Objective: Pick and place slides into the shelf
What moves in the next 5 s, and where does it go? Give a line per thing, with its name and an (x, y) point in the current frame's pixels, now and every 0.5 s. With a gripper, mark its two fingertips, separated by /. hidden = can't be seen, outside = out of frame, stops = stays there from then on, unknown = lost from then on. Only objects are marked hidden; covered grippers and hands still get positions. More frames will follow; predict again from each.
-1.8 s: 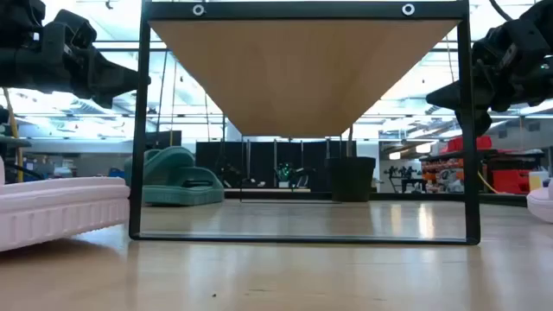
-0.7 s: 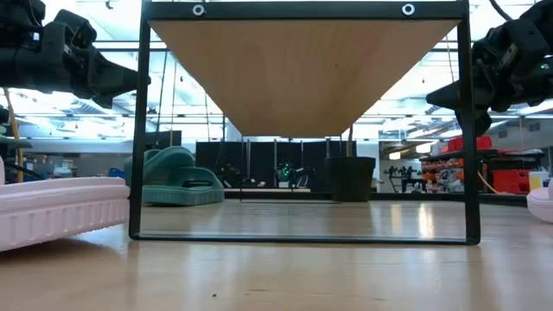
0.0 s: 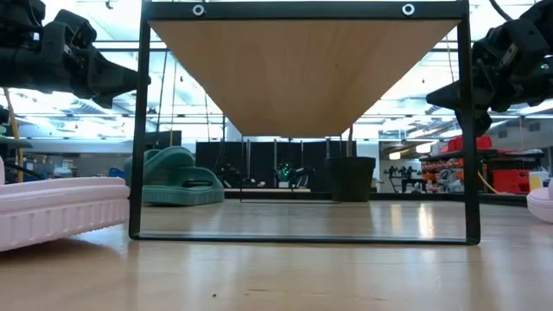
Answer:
right gripper: (427, 96)/(427, 101) (427, 96)/(427, 101) (427, 96)/(427, 101) (427, 96)/(427, 101) (427, 96)/(427, 101) (425, 89)/(426, 94) (428, 77)/(429, 81) (431, 68)/(433, 72) outside outside outside

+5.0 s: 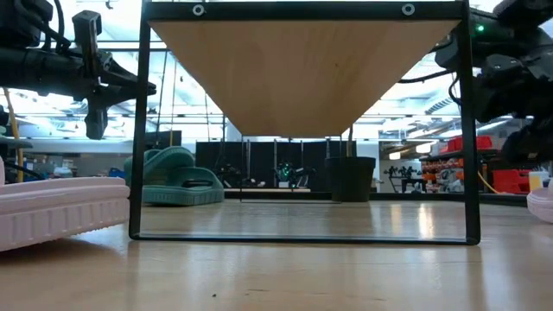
pink slide sandal: (544, 202) (544, 200) (549, 190) hidden hidden (486, 39) hidden hidden hidden hidden hidden

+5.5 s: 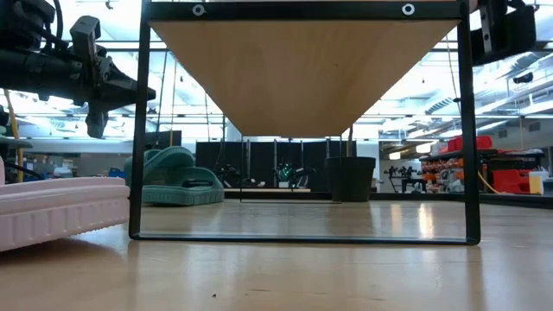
pink slide sandal: (406, 1) (410, 2) (414, 3) (417, 5) (419, 6) (425, 12) (427, 12) (428, 12) (432, 14) (435, 16) (437, 17)

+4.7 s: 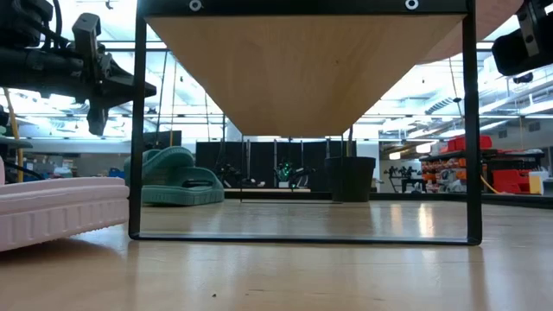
left gripper: (156, 87)/(156, 93) (156, 87)/(156, 93) (156, 87)/(156, 93) (156, 87)/(156, 93) (156, 87)/(156, 93) (156, 87)/(156, 93) (156, 87)/(156, 93) (134, 92)/(133, 97) outside outside outside

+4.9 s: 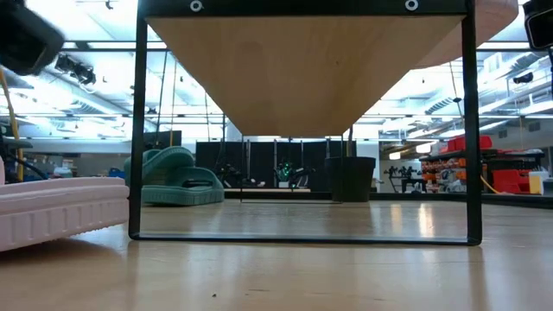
pink slide sandal: (435, 19) (435, 19) (435, 19) (436, 19) (441, 19) (446, 19) stops
wooden shelf with black metal frame: (302, 114) (302, 114) (302, 114) (302, 114) (307, 114) (311, 113) stops
right gripper: outside outside outside outside outside outside outside outside (532, 48)/(543, 75) (530, 45)/(541, 72) (526, 42)/(537, 65)

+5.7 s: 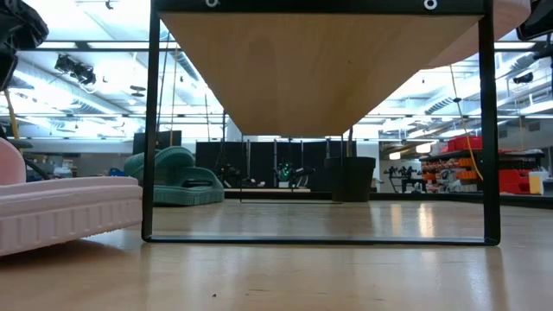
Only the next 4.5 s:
pink slide sandal: (60, 207) (60, 207) (60, 207) (60, 207) (60, 207) (60, 207) (60, 207) (60, 209) (47, 216) (28, 223)
right gripper: (520, 37)/(532, 57) (515, 39)/(521, 60) (513, 39)/(517, 61) (512, 38)/(517, 59) stops

